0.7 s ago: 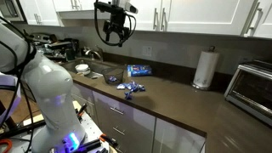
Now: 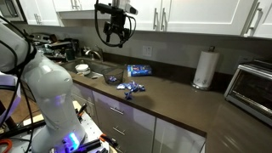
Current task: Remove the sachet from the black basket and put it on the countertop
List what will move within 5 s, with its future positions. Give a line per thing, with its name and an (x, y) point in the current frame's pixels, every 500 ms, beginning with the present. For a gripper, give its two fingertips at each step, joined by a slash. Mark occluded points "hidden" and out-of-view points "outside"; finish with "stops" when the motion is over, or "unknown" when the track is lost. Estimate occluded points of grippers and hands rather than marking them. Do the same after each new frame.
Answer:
gripper: (120, 48)/(109, 43) (123, 55)/(112, 52) (120, 59)/(110, 57) (122, 64)/(112, 63) (117, 66)/(108, 64) (116, 66)/(107, 64) (117, 69)/(108, 67) (114, 75)/(105, 73) (116, 79)/(107, 77) (116, 79)/(110, 78) (115, 81)/(109, 79)

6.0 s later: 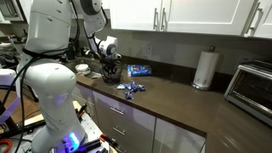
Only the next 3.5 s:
blue sachet: (112, 74) (116, 71) (120, 68) (125, 71) (129, 77) (134, 83) (135, 84) (136, 85)
gripper: (110, 76)/(109, 76) (110, 72)/(109, 72) (117, 70)/(116, 69) (130, 69)/(129, 69) (136, 75)/(134, 75) (136, 83)/(134, 82) (135, 81)/(128, 79) (130, 76)/(121, 73)

